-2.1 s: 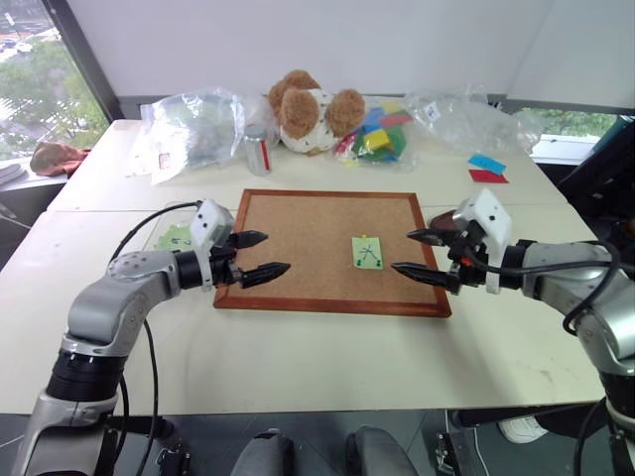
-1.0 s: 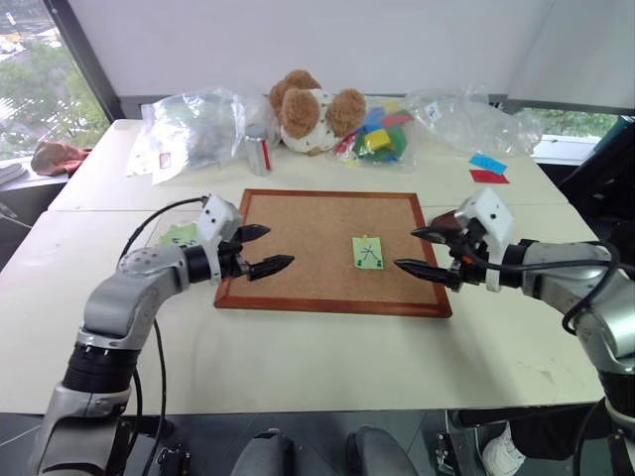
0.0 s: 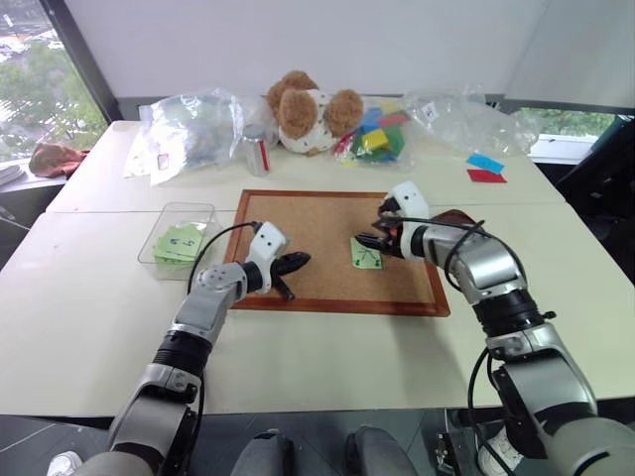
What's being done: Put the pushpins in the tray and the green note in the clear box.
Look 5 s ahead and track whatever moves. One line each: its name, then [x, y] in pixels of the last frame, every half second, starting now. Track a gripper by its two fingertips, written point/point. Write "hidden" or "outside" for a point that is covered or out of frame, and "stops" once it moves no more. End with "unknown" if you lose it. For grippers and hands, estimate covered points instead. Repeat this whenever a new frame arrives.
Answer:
right gripper: [371, 225]/[354, 237] [368, 222]/[361, 227] [369, 212]/[364, 215] [390, 199]/[388, 201] [449, 217]/[447, 219] [444, 221]/[437, 224] [443, 212]/[419, 218] [381, 246]/[367, 257] [374, 258]/[365, 264] [374, 255]/[371, 257] [383, 225]/[381, 227]

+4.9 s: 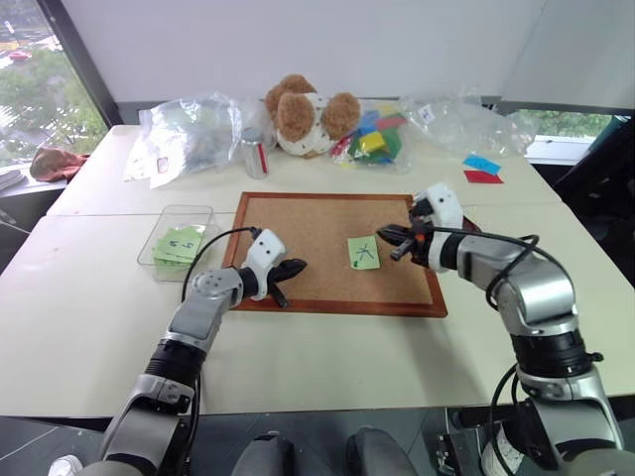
green paper note: [363, 253] [363, 253] [364, 253] [364, 253] [364, 253] [364, 253] [364, 253] [365, 221] [366, 222] [355, 226] [342, 227]
left gripper: [304, 261]/[307, 263] [304, 261]/[307, 263] [304, 262]/[307, 264] [305, 263]/[308, 265] [305, 264]/[308, 266] [305, 264]/[308, 266] [305, 264]/[308, 266] [305, 265]/[308, 267] [304, 235]/[324, 240] [327, 220]/[343, 220] [352, 222]/[365, 222]
right gripper: [378, 230]/[376, 232] [399, 224]/[397, 226] [419, 223]/[417, 225] [440, 221]/[438, 223] [378, 232]/[359, 248] [358, 251]/[344, 265] [356, 261]/[351, 265] [354, 235]/[352, 237] [357, 239]/[355, 241] [348, 245]/[346, 247] [335, 248]/[333, 250]

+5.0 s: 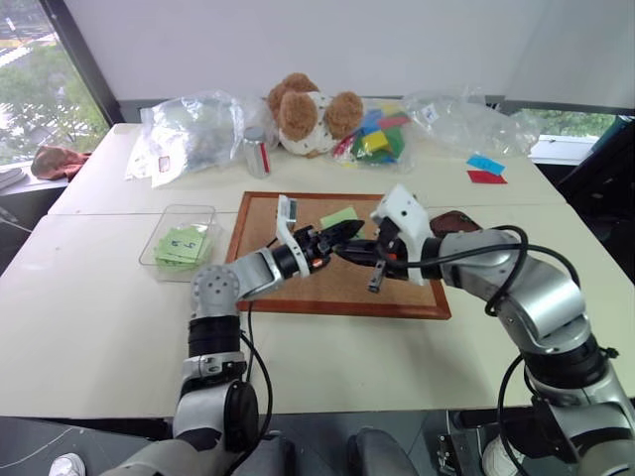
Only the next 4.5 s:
green paper note: [342, 227] [332, 239] [324, 240] [314, 231] [304, 222] [281, 205] [218, 185] [168, 210] [184, 235] [184, 237]
left gripper: [352, 222]/[365, 222] [350, 234]/[354, 235] [335, 231]/[339, 232] [325, 222]/[328, 223] [314, 212]/[317, 213] [290, 193]/[294, 194] [227, 174]/[231, 176] [176, 195]/[181, 197] [184, 193]/[201, 201] [180, 170]/[211, 184]
right gripper: [335, 248]/[333, 250] [337, 246]/[335, 248] [365, 202]/[363, 204] [449, 206]/[447, 208] [441, 217]/[436, 226] [401, 215]/[391, 242] [369, 219]/[355, 259] [360, 225]/[345, 265] stops

